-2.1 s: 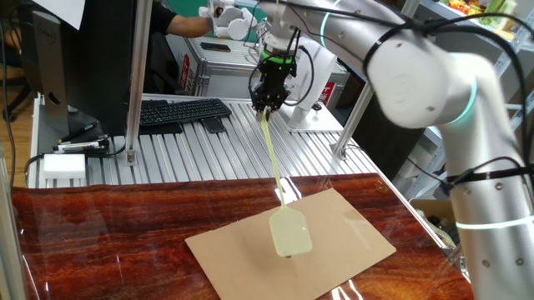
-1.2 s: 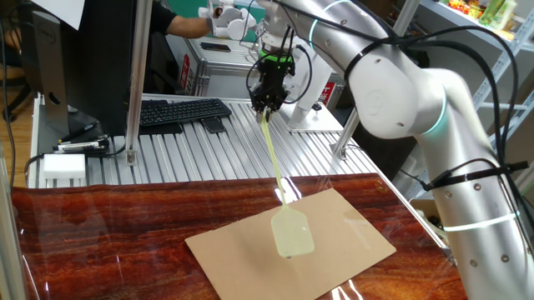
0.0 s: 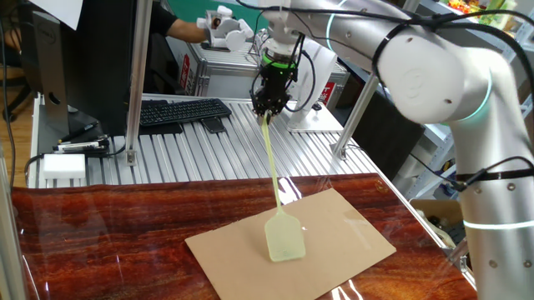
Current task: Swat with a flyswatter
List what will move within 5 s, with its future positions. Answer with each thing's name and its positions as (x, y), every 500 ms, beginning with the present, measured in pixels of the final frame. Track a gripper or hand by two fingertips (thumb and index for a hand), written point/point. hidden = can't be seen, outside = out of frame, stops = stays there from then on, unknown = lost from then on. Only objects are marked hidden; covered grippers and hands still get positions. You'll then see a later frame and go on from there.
pale green flyswatter: (279, 191) (275, 187) (278, 191) (277, 191) (279, 191) (279, 194) (280, 197) (279, 197) (277, 200) (276, 202) (274, 206)
human hand: (216, 27)/(219, 21) (216, 32)/(219, 26) (215, 32)/(219, 27) (215, 35)/(219, 29) (216, 36)/(220, 30) (217, 37)/(221, 31) (217, 38)/(221, 32) (217, 39)/(221, 33) (216, 41)/(220, 35) (215, 43)/(219, 37) (214, 47)/(218, 41)
gripper: (260, 126)/(265, 125) (259, 124)/(265, 124) (259, 125)/(265, 125) (260, 126)/(265, 126) (262, 126)/(267, 126) (263, 128)/(268, 128) (264, 133)/(269, 132) (263, 132)/(268, 132) (261, 136)/(267, 136) (258, 139)/(263, 139) (257, 144)/(262, 144)

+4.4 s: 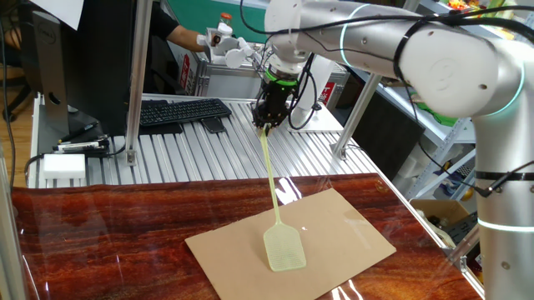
pale green flyswatter: (276, 202) (275, 205) (273, 209) (271, 209) (270, 213) (270, 213) stops
human hand: (215, 43)/(219, 37) (214, 46)/(218, 40) (213, 49)/(217, 44) (212, 51)/(216, 46) stops
gripper: (259, 137)/(264, 137) (257, 143)/(262, 143) (254, 145)/(259, 145) (253, 148)/(258, 148) (253, 152)/(258, 152) (251, 154)/(256, 154) (250, 157)/(255, 157) (251, 159)/(256, 159) stops

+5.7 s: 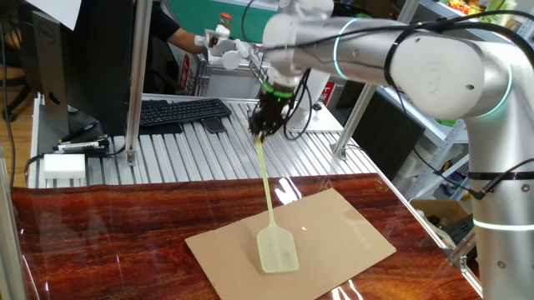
pale green flyswatter: (270, 206) (272, 200) (274, 193) (274, 188) (276, 187) (278, 185) (282, 185) (287, 186) (292, 186) stops
human hand: (213, 44)/(217, 39) (215, 40)/(219, 35) (216, 36)/(220, 31) (217, 33)/(221, 28) (218, 32)/(222, 27) (219, 30)/(223, 25) (220, 30)/(224, 25) (221, 31)/(225, 26) stops
gripper: (254, 144)/(260, 144) (259, 134)/(264, 134) (263, 128)/(268, 129) (262, 122)/(267, 122) (265, 121)/(270, 121) (267, 120)/(272, 120) (268, 118)/(273, 117) (270, 122)/(275, 122) stops

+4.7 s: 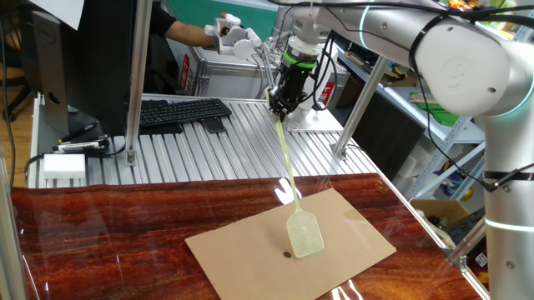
pale green flyswatter: (295, 187) (295, 187) (295, 187) (292, 193) (286, 207) (284, 213) stops
human hand: (224, 33)/(228, 28) (224, 34)/(228, 29) (224, 35)/(228, 30) (224, 36)/(228, 31) (222, 37)/(226, 32) (220, 40)/(225, 35) (219, 46)/(223, 41) (217, 51)/(222, 46) (216, 56)/(220, 51) (214, 62)/(219, 57) (214, 64)/(219, 59)
gripper: (274, 124)/(279, 123) (275, 125)/(279, 124) (275, 126)/(279, 125) (273, 127)/(278, 126) (268, 128)/(278, 128) (267, 129)/(278, 128) (270, 130)/(273, 130) stops

